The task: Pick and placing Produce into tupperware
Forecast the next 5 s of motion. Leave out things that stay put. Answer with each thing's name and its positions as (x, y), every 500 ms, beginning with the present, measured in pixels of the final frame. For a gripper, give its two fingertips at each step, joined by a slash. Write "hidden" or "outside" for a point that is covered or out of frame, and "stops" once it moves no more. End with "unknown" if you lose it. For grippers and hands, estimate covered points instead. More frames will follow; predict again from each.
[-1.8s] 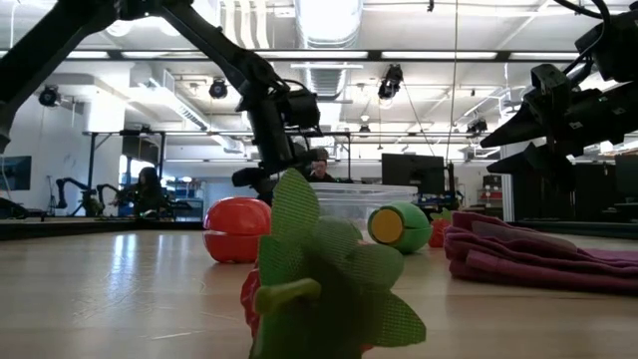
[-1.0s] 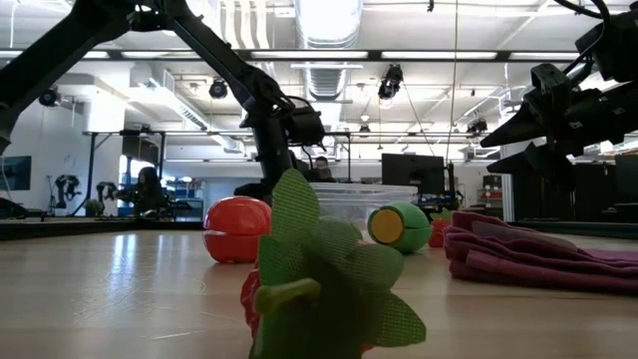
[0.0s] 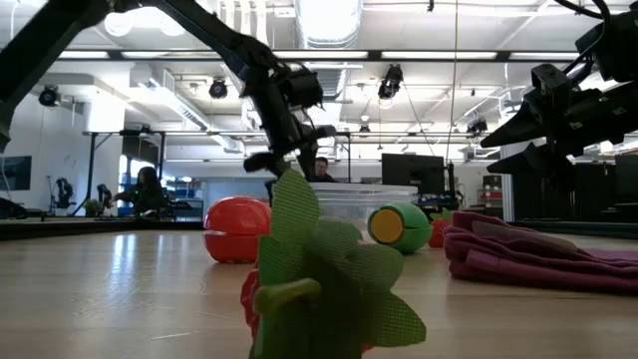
small red toy fruit: hidden (336, 166) (353, 226) (361, 228) stops
left gripper: (312, 181)/(297, 184) (342, 152)/(326, 162) (348, 160)/(331, 171) (351, 140)/(334, 153) (303, 143)/(297, 152) (281, 93)/(283, 95) (192, 104)/(230, 124) (202, 105)/(244, 122) (232, 148)/(269, 160) (234, 182)/(262, 189) (278, 161)/(288, 159)

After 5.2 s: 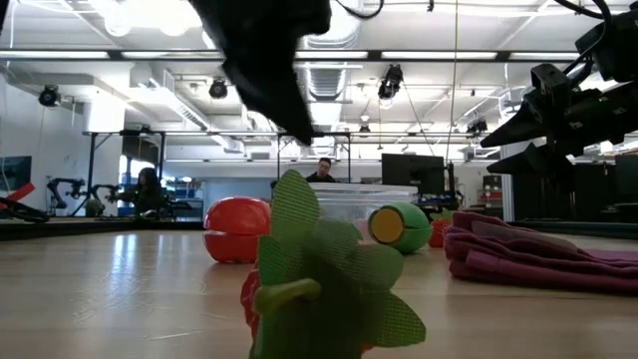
left gripper: (309, 146)/(311, 138) (270, 149)/(283, 149) (230, 153)/(255, 160) (218, 155)/(244, 164) (248, 155)/(260, 157) (277, 155)/(275, 151) (257, 174)/(268, 177) (235, 194)/(257, 199) (233, 203)/(255, 205) (240, 205)/(258, 204) (247, 208)/(261, 204)

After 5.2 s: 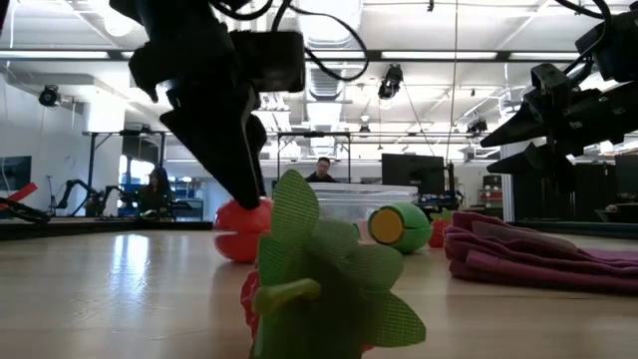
red toy tomato: (247, 230) (249, 230) (252, 229) (260, 221) (286, 194) (318, 162) (326, 160) (323, 186) (324, 196) (314, 216) (314, 216)
left gripper: (250, 208)/(262, 203) (247, 233)/(262, 224) (245, 258)/(261, 245) (252, 254)/(268, 240) (279, 221)/(290, 211) (315, 181)/(316, 177) (329, 175)/(319, 177) (323, 202)/(316, 200) (331, 204)/(321, 203) (335, 193)/(324, 191) (334, 149)/(336, 143)

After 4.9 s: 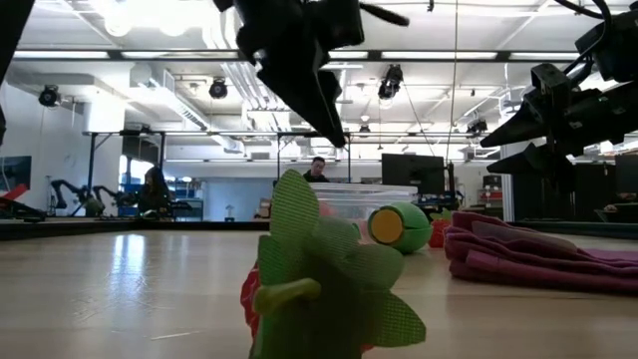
left gripper: (341, 148)/(342, 142) (308, 156)/(310, 149) (274, 165)/(278, 157) (238, 156)/(293, 159) (209, 137)/(325, 157) (221, 122)/(302, 148) (256, 159)/(286, 172) (297, 140)/(291, 158) (310, 87)/(293, 115) (294, 86)/(275, 110) (285, 96)/(265, 116)

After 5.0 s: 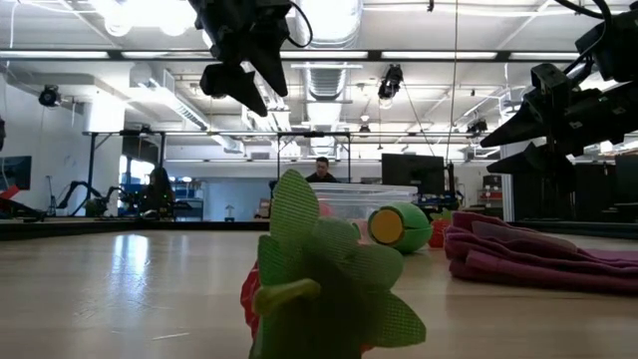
left gripper: (285, 96)/(265, 116) (277, 108)/(256, 130) (313, 125)/(272, 176) (326, 120)/(262, 186) (292, 158)/(215, 231) (258, 197)/(168, 275) (232, 220)/(129, 302) (229, 216)/(122, 297) (205, 175)/(87, 275) (184, 112)/(55, 245) (221, 35)/(125, 191)

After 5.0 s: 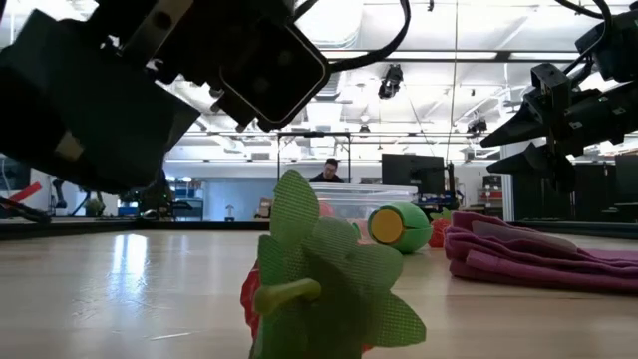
toy strawberry with green leaves: (321, 283) (321, 283) (321, 283) (321, 283) (321, 283) (321, 283) (321, 283) (329, 283) (340, 283) (317, 284) (324, 284)
left gripper: (221, 35)/(125, 191) (242, 128)/(117, 241) (298, 152)/(188, 250) (366, 175)/(271, 256) (433, 116)/(380, 199) (352, 201)/(356, 206) (279, 221)/(364, 206) (276, 228)/(401, 205) (240, 306)/(399, 258) (218, 314)/(396, 254) (254, 357)/(415, 304)

